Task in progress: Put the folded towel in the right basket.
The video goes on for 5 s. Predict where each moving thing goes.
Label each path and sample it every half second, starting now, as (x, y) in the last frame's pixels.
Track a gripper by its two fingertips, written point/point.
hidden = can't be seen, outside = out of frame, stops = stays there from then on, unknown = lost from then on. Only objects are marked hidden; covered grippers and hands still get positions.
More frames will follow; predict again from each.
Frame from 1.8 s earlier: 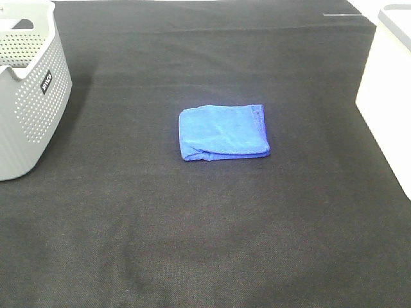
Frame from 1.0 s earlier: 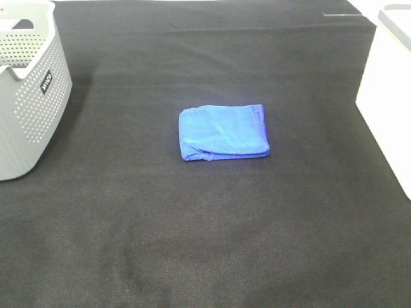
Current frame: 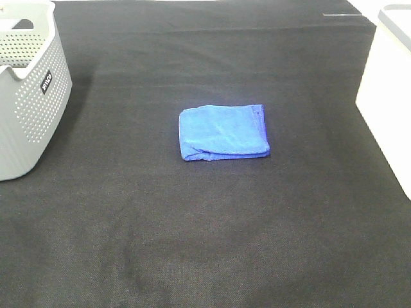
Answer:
black robot gripper: outside outside outside outside outside outside outside outside (260, 86)/(307, 101) (250, 108)/(292, 125) (237, 121)/(273, 135)

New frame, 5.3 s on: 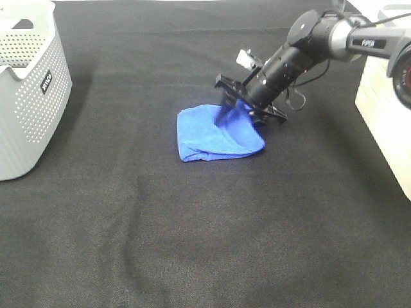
folded blue towel: (220, 132) (220, 135) (280, 54) hidden hidden hidden hidden hidden hidden hidden hidden
black robot gripper: (216, 124)/(247, 130) (227, 129)/(235, 129) (279, 35)/(284, 35) outside outside outside outside outside outside outside outside

